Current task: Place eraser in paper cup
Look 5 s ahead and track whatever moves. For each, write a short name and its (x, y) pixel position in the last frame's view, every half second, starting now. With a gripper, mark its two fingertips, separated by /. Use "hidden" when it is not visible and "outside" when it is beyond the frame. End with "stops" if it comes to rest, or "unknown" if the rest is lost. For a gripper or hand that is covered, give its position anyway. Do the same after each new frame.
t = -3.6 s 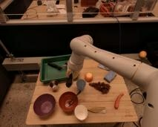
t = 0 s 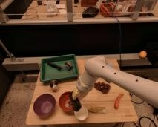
black eraser: (75, 102) (79, 105) (80, 108) (80, 111) (82, 111) (84, 111) stops
robot's right gripper: (77, 100)/(76, 101) (82, 104)/(81, 104) (83, 107)/(82, 108) (83, 109)/(80, 112) (88, 106)/(77, 115) (90, 104)/(76, 114) (91, 104)/(75, 111) (92, 103)/(74, 108) stops

